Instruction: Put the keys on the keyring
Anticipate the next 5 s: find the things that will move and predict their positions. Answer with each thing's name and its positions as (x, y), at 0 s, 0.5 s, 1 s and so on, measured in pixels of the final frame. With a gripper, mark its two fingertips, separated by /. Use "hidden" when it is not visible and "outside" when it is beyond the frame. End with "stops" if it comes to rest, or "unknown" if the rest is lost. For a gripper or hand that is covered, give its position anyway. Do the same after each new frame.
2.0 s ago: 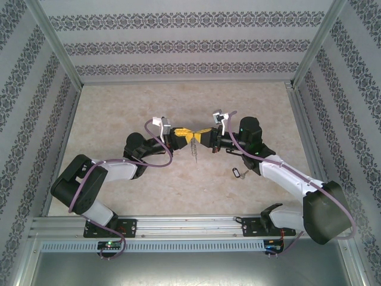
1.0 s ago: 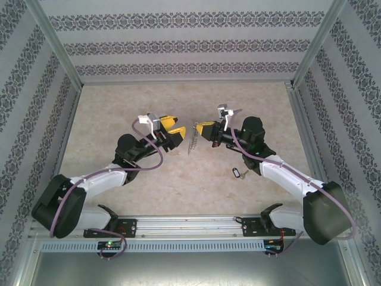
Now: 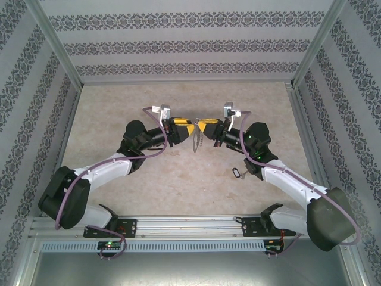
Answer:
metal keyring plate with small rings: (197, 137) (196, 138) (195, 138) (194, 139) (195, 139) (196, 139) (198, 139) (198, 140) (198, 142) (196, 148) (196, 152)
robot's left gripper: (191, 122)/(194, 126) (192, 120)/(194, 123) (196, 122)/(196, 123) (195, 121)/(196, 123) (196, 122)/(196, 122) (197, 124)/(197, 124) (198, 123)/(198, 123) (199, 123)/(199, 124) (197, 126)/(197, 127) (197, 131)/(197, 132) (198, 137)/(198, 137)
robot's right gripper: (199, 123)/(199, 123) (198, 124)/(198, 124) (198, 124)/(198, 124) (198, 124)/(198, 124) (202, 123)/(206, 120) (222, 123)/(230, 123) (221, 125)/(228, 126) (219, 127)/(226, 127) (217, 125)/(224, 124) (214, 131)/(219, 128) (203, 137)/(207, 133)

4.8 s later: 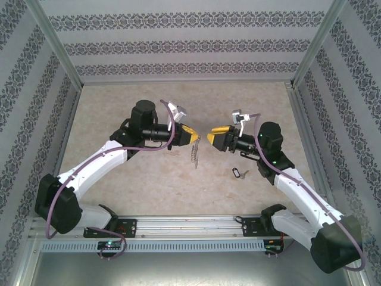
metal keyring plate with small rings: (195, 153) (196, 151) (198, 153) (198, 152) (198, 151) (198, 148) (200, 142) (201, 137) stops
robot's left gripper: (197, 137)/(198, 137) (198, 137)/(198, 137) (198, 137)/(198, 138) (197, 137)/(198, 137) (197, 136)/(197, 136) (189, 124)/(192, 130) (194, 119)/(195, 123) (198, 117)/(198, 119) (201, 120)/(201, 123) stops
robot's right gripper: (208, 136)/(212, 131) (200, 138)/(203, 135) (199, 137)/(199, 135) (198, 137)/(199, 136) (199, 136)/(199, 136) (203, 133)/(203, 133) (208, 122)/(208, 122) (207, 120)/(207, 120) stops

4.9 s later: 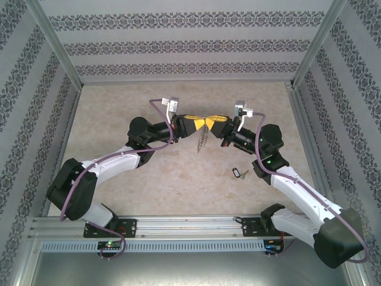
metal keyring plate with small rings: (203, 137) (199, 143) (196, 148) (193, 148) (192, 146) stops
robot's left gripper: (204, 121)/(204, 121) (200, 127)/(200, 127) (196, 136)/(197, 136) (193, 133)/(194, 134) (189, 132)/(189, 132) stops
robot's right gripper: (207, 119)/(207, 119) (224, 121)/(227, 117) (214, 128)/(218, 124) (212, 130)/(216, 126) (231, 145)/(240, 150) (243, 170)/(249, 175) (240, 170)/(245, 173) (239, 169)/(243, 172) (239, 170)/(243, 174) (239, 172)/(241, 174) (240, 173)/(240, 173)

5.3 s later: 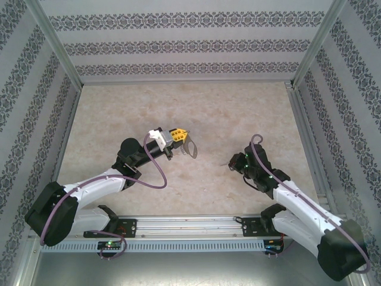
metal keyring plate with small rings: (189, 146) (192, 148) (194, 150) (197, 152) (198, 153) (197, 153) (197, 152) (199, 152) (200, 151) (201, 153) (203, 156)
key with black tag: (229, 166) (220, 158) (211, 149) (202, 141) (200, 143) (199, 142) (201, 141) (203, 141) (205, 141) (207, 142) (208, 143)
robot's left gripper: (186, 133)/(187, 133) (189, 134)/(189, 135) (194, 138)/(194, 139) (195, 139)/(196, 139) (197, 139)/(197, 140) (197, 140)/(197, 140) (197, 140)/(197, 140) (197, 140)/(197, 141) (199, 137)/(199, 138) (202, 141)/(203, 142) (204, 142)/(204, 142)
robot's right gripper: (233, 160)/(233, 160) (219, 136)/(219, 136) (211, 131)/(211, 131) (201, 133)/(201, 133) (198, 136)/(199, 136) (198, 135)/(198, 135) (200, 133)/(200, 133) (205, 133)/(205, 133) stops

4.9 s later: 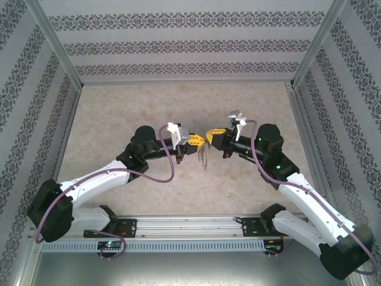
metal keyring plate with small rings: (202, 155) (204, 156) (203, 156) (202, 157) (203, 156) (204, 155) (205, 152) (206, 150) (206, 148) (206, 147) (204, 142)
key with black tag: (208, 142) (209, 144) (210, 144) (208, 146) (207, 146) (209, 144) (210, 142) (211, 140) (213, 137) (212, 140) (208, 132)
robot's left gripper: (204, 142)/(204, 142) (204, 142)/(205, 143) (204, 142)/(204, 143) (205, 143)/(205, 143) (205, 142)/(205, 143) (205, 142)/(205, 142) (205, 139)/(205, 140) (207, 135)/(208, 136) (208, 132)/(208, 132) (207, 131)/(207, 131) (204, 126)/(204, 126)
robot's right gripper: (207, 134)/(207, 134) (209, 134)/(209, 134) (211, 136)/(211, 136) (207, 138)/(207, 138) (206, 138)/(206, 138) (210, 136)/(210, 136) (211, 135)/(211, 135) (212, 133)/(212, 133) (218, 135)/(224, 131) (217, 131)/(222, 129) (206, 136)/(211, 134)

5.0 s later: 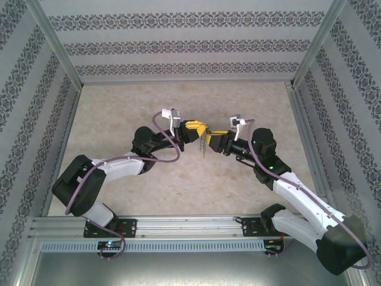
metal keyring plate with small rings: (204, 142) (198, 142) (196, 145) (202, 136) (204, 135) (202, 136) (200, 135) (198, 135) (197, 135) (197, 137) (196, 140)
key with black tag: (208, 132) (207, 130) (204, 130) (207, 129) (208, 129) (207, 130) (205, 130) (204, 129) (202, 131) (200, 132) (199, 135)
robot's left gripper: (204, 126)/(204, 126) (203, 124)/(203, 124) (202, 123)/(202, 123) (202, 123)/(202, 123) (202, 123)/(202, 124) (202, 122)/(202, 122) (202, 122)/(202, 122) (201, 121)/(201, 121) (201, 120)/(201, 120) (197, 116)/(197, 120) (184, 110)/(185, 113)
robot's right gripper: (206, 136)/(211, 134) (205, 137)/(206, 137) (200, 139)/(200, 139) (209, 140)/(215, 137) (218, 128)/(224, 127) (209, 122)/(213, 120) (204, 123)/(206, 122) (204, 122)/(204, 122) (203, 121)/(203, 121) (202, 122)/(202, 122) (200, 127)/(200, 127)

